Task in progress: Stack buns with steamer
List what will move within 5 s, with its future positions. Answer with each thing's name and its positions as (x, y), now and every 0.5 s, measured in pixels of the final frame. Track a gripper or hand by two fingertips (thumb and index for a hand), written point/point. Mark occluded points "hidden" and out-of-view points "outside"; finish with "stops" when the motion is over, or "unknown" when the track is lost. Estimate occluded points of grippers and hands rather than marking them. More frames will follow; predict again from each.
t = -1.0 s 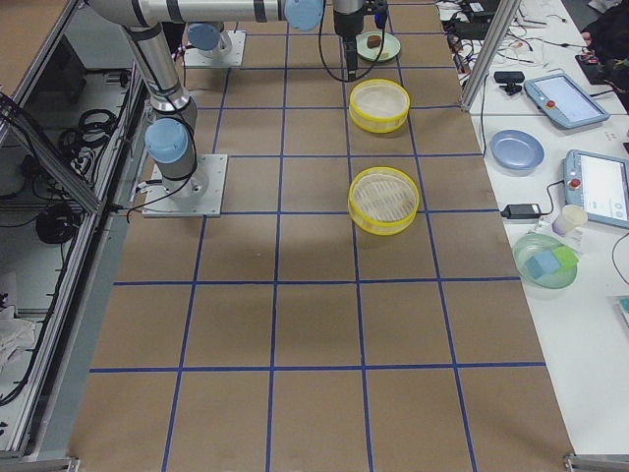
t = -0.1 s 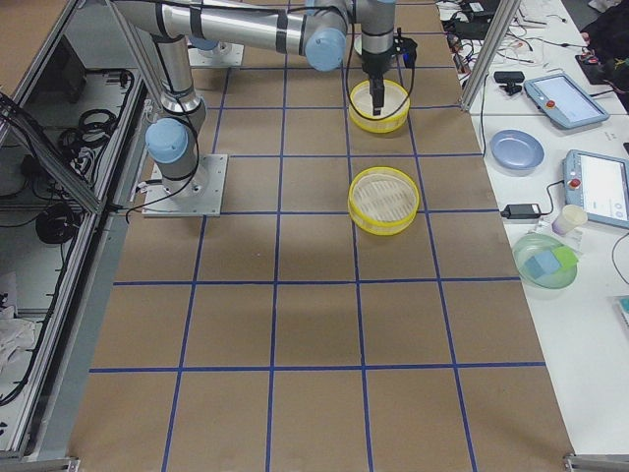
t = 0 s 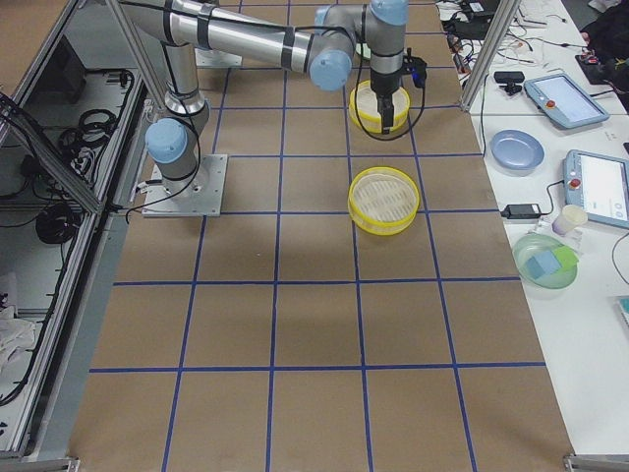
yellow steamer tray: (383, 201) (383, 201) (383, 201) (385, 200) (387, 198) (389, 185) (390, 162) (391, 139) (389, 114) (387, 92) (384, 85)
left gripper: (386, 134)/(386, 127) (392, 182)/(393, 174) (398, 229)/(400, 221) (399, 235)/(401, 228) (400, 230)/(401, 225) (400, 213)/(401, 209) (399, 188)/(400, 184) (398, 163)/(400, 159) (391, 140)/(393, 136) (385, 118)/(386, 114) (380, 105)/(381, 102)
right gripper: outside outside (386, 39)/(384, 31) (386, 43)/(384, 35) (385, 48)/(384, 40) (384, 52)/(386, 46) (382, 56)/(389, 51) (380, 59)/(392, 57) (379, 55)/(390, 53) (378, 51)/(388, 49) (374, 45)/(384, 43)
human hand: outside outside outside outside (19, 12)/(20, 19) (29, 10)/(31, 18) (47, 8)/(52, 16) (63, 5)/(70, 14) (38, 12)/(44, 21) (16, 19)/(21, 27) outside

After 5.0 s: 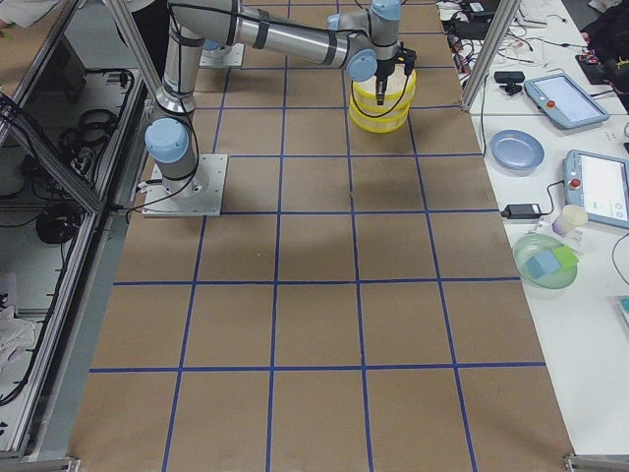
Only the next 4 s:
brown bun: hidden hidden hidden hidden hidden hidden (390, 72) (388, 87) (393, 93)
left gripper: (380, 105)/(381, 102) (380, 109)/(381, 105) (379, 112)/(380, 108) (379, 114)/(380, 108) (377, 110)/(378, 103) (360, 87)/(361, 81) (349, 72)/(349, 66) (345, 65)/(345, 59) (344, 65)/(344, 59)
right gripper: (374, 45)/(384, 43) (373, 44)/(383, 42) (372, 44)/(382, 42) (373, 41)/(382, 39) (376, 38)/(386, 36) (383, 56)/(393, 55) (385, 63)/(397, 63) (382, 57)/(397, 57) outside

